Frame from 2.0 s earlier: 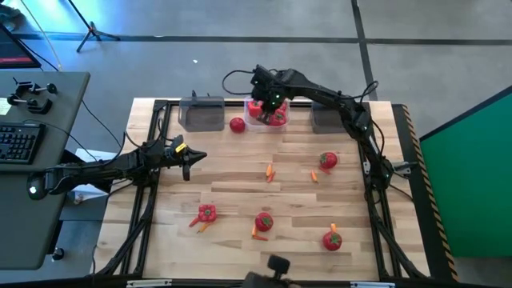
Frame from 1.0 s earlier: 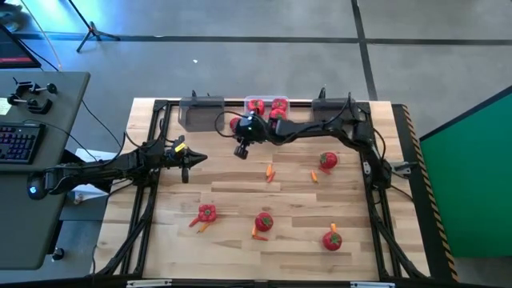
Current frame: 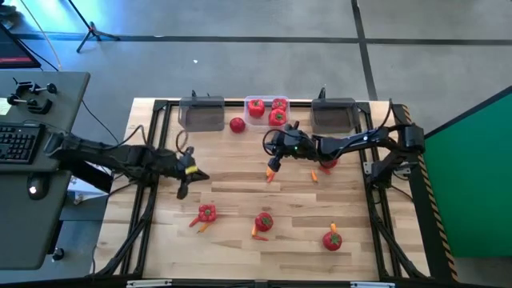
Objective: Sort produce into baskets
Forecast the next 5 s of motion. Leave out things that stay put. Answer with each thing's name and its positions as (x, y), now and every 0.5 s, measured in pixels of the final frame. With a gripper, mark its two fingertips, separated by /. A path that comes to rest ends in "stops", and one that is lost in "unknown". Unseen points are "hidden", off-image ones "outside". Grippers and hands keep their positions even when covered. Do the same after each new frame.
red bell pepper: (207, 213) (207, 213) (207, 213) (209, 210) (226, 180) (240, 141) (246, 125) (250, 123) (254, 120) stops
robot's left gripper: (209, 179)/(209, 179) (210, 202)/(209, 208) (208, 208)/(207, 215) (209, 207)/(209, 209) (229, 178)/(229, 178) (239, 132)/(239, 132) (253, 115)/(253, 115) (256, 116)/(256, 116) stops
robot's right gripper: (264, 144)/(264, 144) (263, 150)/(263, 150) (262, 156)/(262, 156) (262, 155)/(262, 155) (263, 150)/(263, 150) (265, 143)/(265, 143) stops

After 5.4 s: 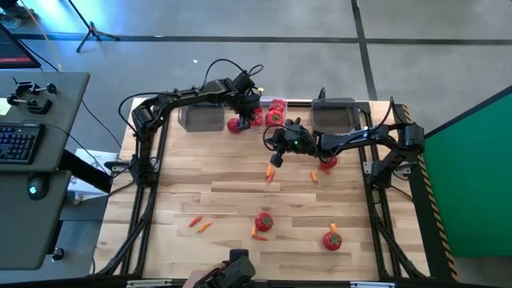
red tomato: (234, 126) (234, 126) (234, 126) (234, 126) (234, 126) (235, 129) (236, 133) (235, 147) (236, 157) (235, 161) (234, 162)
robot's left gripper: (254, 113)/(254, 118) (254, 112)/(254, 119) (253, 112)/(253, 118) (243, 105)/(244, 111) (234, 109)/(234, 109) (234, 121)/(234, 121) (233, 129)/(233, 129) (233, 142)/(233, 142) (234, 153)/(234, 153) (232, 158)/(232, 158) (234, 153)/(232, 163)
robot's right gripper: (266, 141)/(266, 141) (266, 141)/(266, 141) (266, 141)/(266, 141) (267, 142)/(267, 142) (271, 140)/(271, 140) (272, 139)/(272, 139) (274, 141)/(274, 141) (273, 145)/(273, 145) (274, 153)/(274, 153) stops

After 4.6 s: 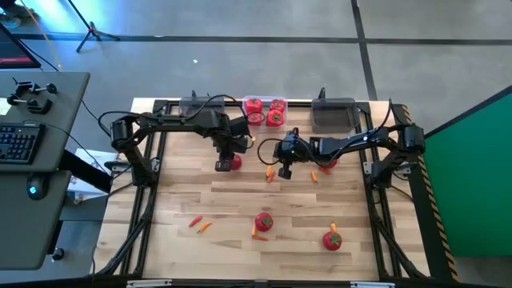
red tomato: (234, 162) (234, 162) (234, 163) (235, 163) (238, 164) (246, 161) (252, 158) (253, 160) (255, 162) (264, 157) (289, 131)
robot's left gripper: (233, 158)/(232, 160) (235, 152)/(232, 163) (234, 153)/(232, 165) (232, 156)/(231, 168) (236, 160)/(236, 167) (246, 155)/(245, 160) (250, 152)/(247, 156) (251, 156)/(248, 160) (254, 159)/(250, 162) (260, 148)/(256, 155) (266, 127)/(264, 137)
robot's right gripper: (274, 156)/(274, 156) (274, 156)/(274, 156) (274, 156)/(274, 156) (274, 156)/(274, 156) (273, 157)/(273, 157) (263, 164)/(263, 159) (256, 166)/(257, 149) (255, 168)/(252, 152) (257, 171)/(252, 155) (263, 162)/(261, 150) (284, 137)/(287, 126)

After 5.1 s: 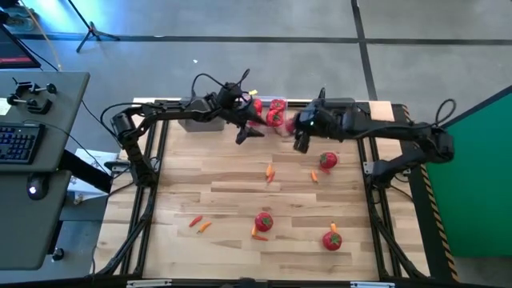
red tomato: (294, 126) (321, 106) (321, 111) (322, 115) (323, 117) (321, 114) (318, 110) (316, 109) stops
robot's left gripper: (266, 124)/(264, 135) (261, 112)/(260, 122) (260, 109)/(259, 119) (259, 109)/(259, 119) (258, 110)/(258, 120) (261, 114)/(261, 124) stops
robot's right gripper: (292, 130)/(297, 120) (317, 111)/(326, 107) (318, 112)/(326, 111) (314, 114)/(324, 113) (318, 115)/(331, 112) (316, 112)/(328, 109) (309, 107)/(320, 102) (310, 108)/(321, 103) (308, 111)/(321, 106) (313, 111)/(321, 106) (326, 116)/(326, 115)

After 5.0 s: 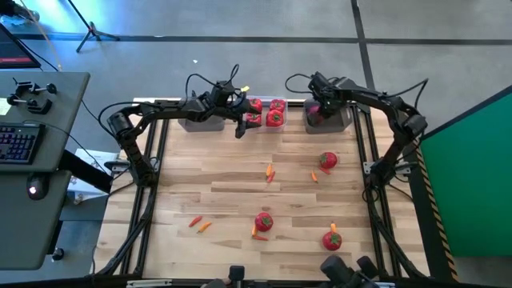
red tomato: (328, 160) (328, 160) (328, 160) (328, 160) hidden (328, 160) (330, 159) hidden (332, 112) stops
robot's right gripper: (326, 116)/(326, 115) (317, 118)/(317, 118) (314, 111)/(314, 111) (322, 144)/(322, 144) (325, 167)/(330, 155) (327, 166)/(330, 150) (326, 165)/(329, 152) (315, 134)/(322, 126) (327, 110)/(337, 105) stops

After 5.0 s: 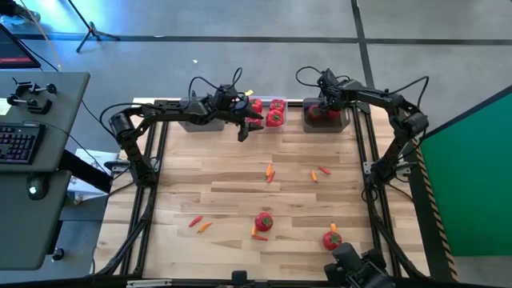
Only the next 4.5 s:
robot's left gripper: (263, 119)/(263, 127) (263, 119)/(263, 128) (264, 120)/(264, 126) (272, 126)/(272, 126) (273, 137)/(273, 137) stops
robot's right gripper: (325, 112)/(337, 107) (324, 106)/(338, 99) (308, 107)/(309, 107) (305, 125)/(305, 125) (313, 166)/(313, 165) (322, 212)/(329, 202) (328, 245)/(334, 228) (334, 251)/(335, 232) (332, 251)/(332, 232) (319, 230)/(323, 218)

